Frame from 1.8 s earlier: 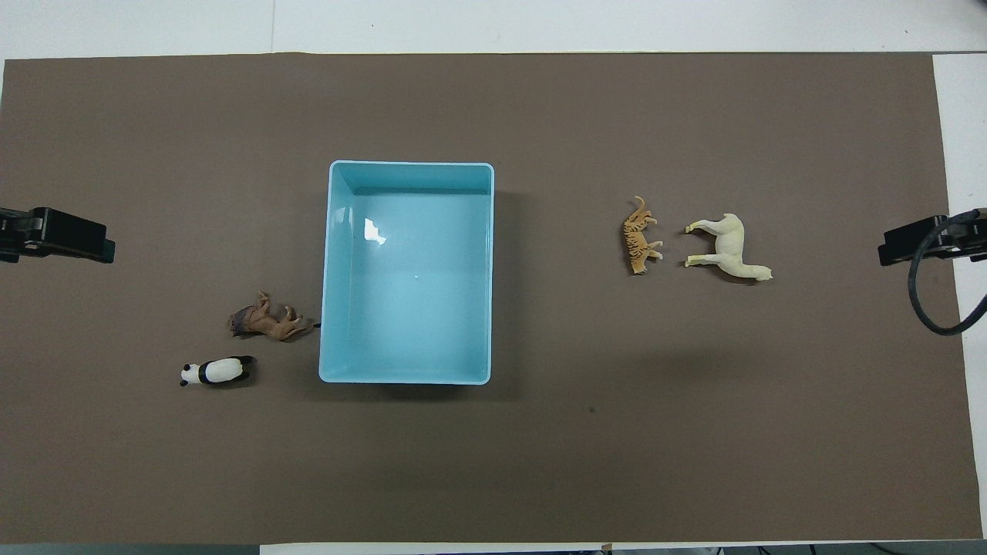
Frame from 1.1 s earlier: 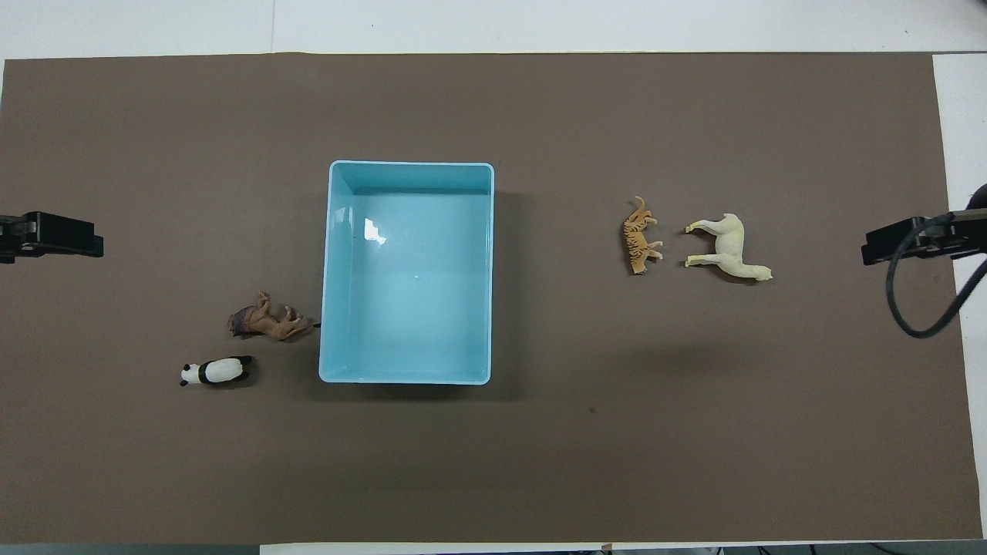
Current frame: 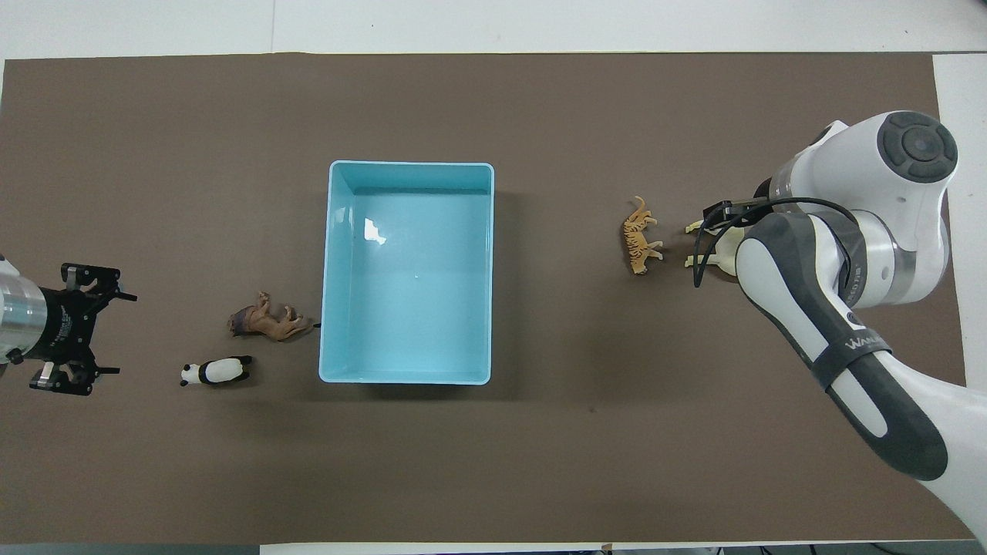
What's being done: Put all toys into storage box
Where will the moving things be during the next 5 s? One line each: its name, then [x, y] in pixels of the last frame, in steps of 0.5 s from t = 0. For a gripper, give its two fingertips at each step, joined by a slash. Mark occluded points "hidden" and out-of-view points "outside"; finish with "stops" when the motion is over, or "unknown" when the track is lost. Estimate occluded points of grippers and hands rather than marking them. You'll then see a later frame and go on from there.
cream toy horse: [726, 250] [726, 250] [726, 244] [725, 228] [635, 207] [463, 236] [390, 265] [390, 262] [388, 267] stops
toy panda: [217, 372] [217, 372] [217, 372] [217, 372] [217, 368] [193, 348] [150, 306] [255, 275] [387, 288] [430, 323] [443, 347]
robot's left gripper: [126, 299]/[110, 365] [159, 325]/[159, 385] [186, 329]/[196, 384] [203, 331]/[214, 385] [211, 349]/[217, 376] [205, 344]/[210, 366] [117, 285]/[120, 313] [259, 255]/[254, 284] [359, 242]/[347, 282] [280, 245]/[243, 300] [203, 271]/[156, 313]
robot's right gripper: [766, 220]/[712, 224] [761, 236]/[708, 238] [750, 244]/[705, 245] [736, 237]/[713, 237] [667, 186]/[644, 177] [440, 238]/[418, 221] [449, 265]/[397, 229] [619, 194]/[558, 182] [660, 230]/[604, 230] [661, 218]/[607, 220] [649, 221]/[597, 223]

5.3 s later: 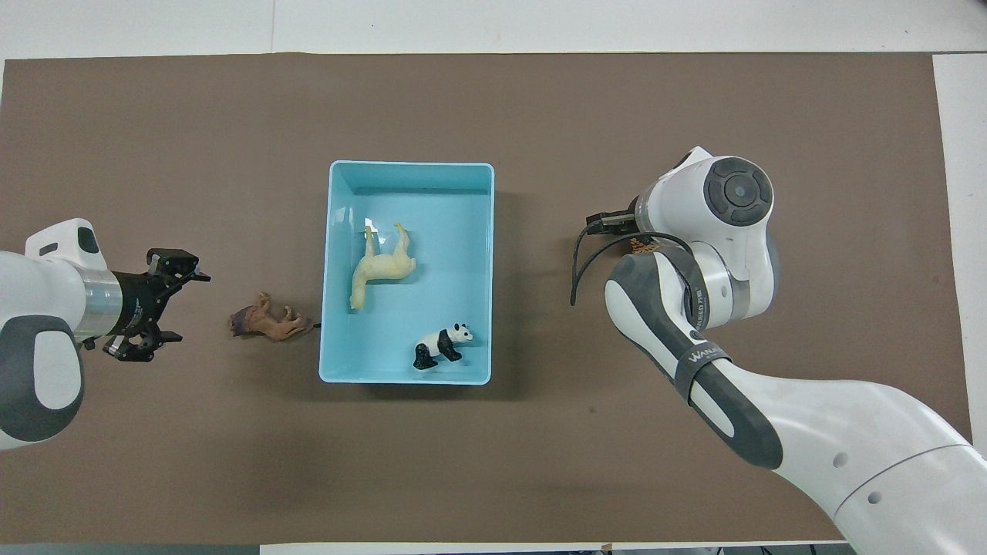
orange toy tiger: [640, 237] [640, 237] [629, 236] [623, 218] [474, 250] [404, 292] [402, 308] [400, 319] [398, 326] stops
brown toy lion: [268, 321] [268, 321] [268, 321] [268, 321] [268, 321] [277, 298] [294, 257] [334, 259] [391, 293] stops
robot's left gripper: [201, 276]/[176, 331] [197, 280]/[209, 336] [214, 295]/[237, 345] [226, 297]/[249, 346] [240, 310]/[251, 331] [229, 289]/[240, 312] [196, 214]/[206, 243] [334, 232]/[335, 267] [292, 206]/[287, 276] [170, 201]/[111, 256] [128, 238]/[45, 263]
robot's right gripper: [650, 224]/[599, 228] [650, 235]/[600, 239] [631, 236]/[607, 237] [634, 214]/[613, 213] [495, 213]/[472, 203] [430, 281]/[385, 259] [566, 243]/[500, 225] [786, 217]/[711, 213] [864, 239]/[787, 235] [901, 243]/[825, 240] [925, 240]/[844, 243]

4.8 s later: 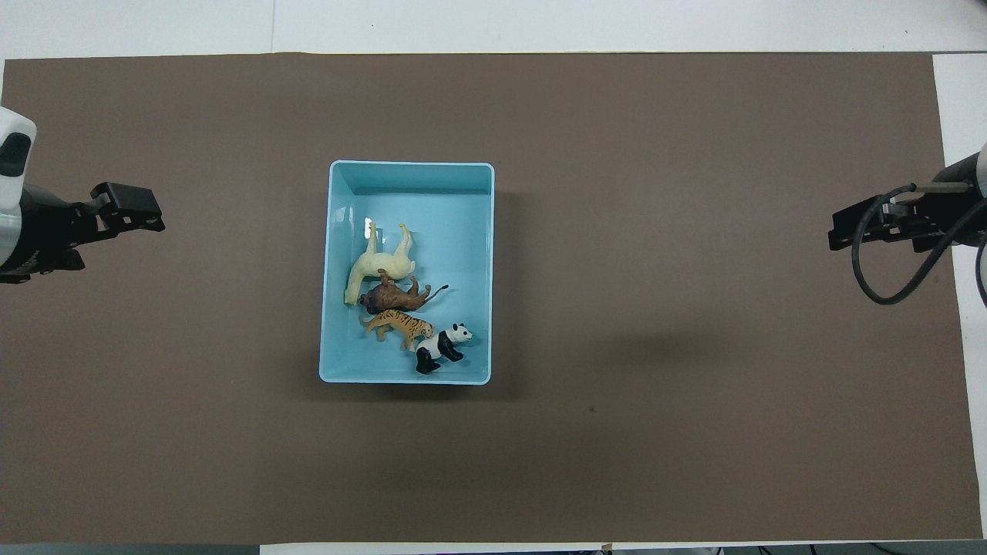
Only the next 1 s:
robot's left gripper: [154, 221]/[79, 257] [121, 246]/[35, 261] [138, 241]/[53, 253]

